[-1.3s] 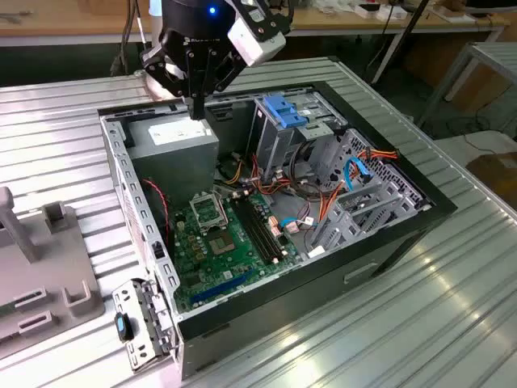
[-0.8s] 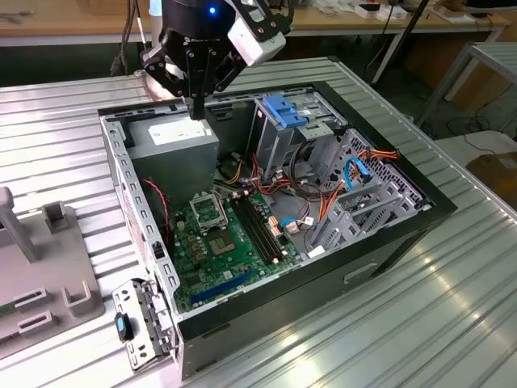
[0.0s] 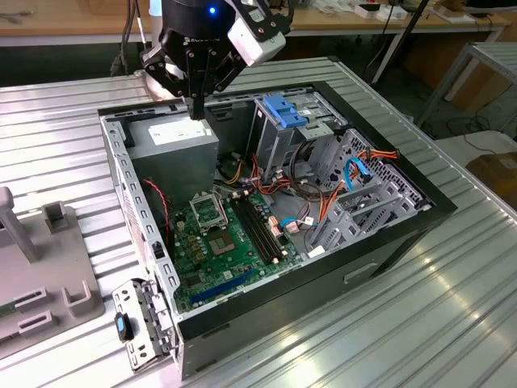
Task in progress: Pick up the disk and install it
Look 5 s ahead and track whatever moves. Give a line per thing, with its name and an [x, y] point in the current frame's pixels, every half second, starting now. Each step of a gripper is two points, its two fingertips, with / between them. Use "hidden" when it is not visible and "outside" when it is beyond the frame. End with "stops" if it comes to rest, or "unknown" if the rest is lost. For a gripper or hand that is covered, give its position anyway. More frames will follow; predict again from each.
gripper: [197, 116]/[197, 116] [190, 118]/[190, 118] [183, 119]/[183, 119] [176, 120]/[176, 120] [168, 122]/[167, 122] [160, 123]/[159, 123] [151, 125]/[151, 125] [144, 127]/[143, 127] [140, 127]/[140, 127] [135, 128]/[134, 128] [127, 130]/[127, 130]

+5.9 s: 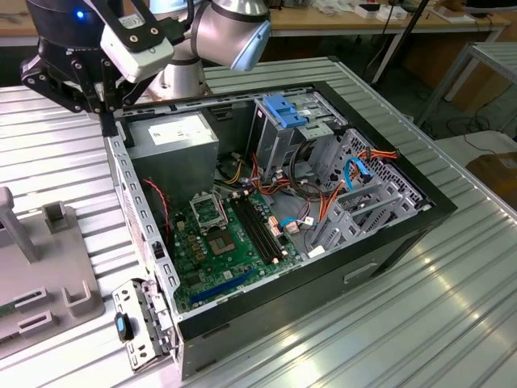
gripper: [112, 133]/[112, 133] [111, 133]/[111, 133] [99, 135]/[98, 135] [85, 138]/[85, 138] [75, 140]/[74, 140] [72, 140]/[72, 140] [59, 143]/[58, 143] [36, 147]/[35, 147] [11, 152]/[10, 152] outside outside

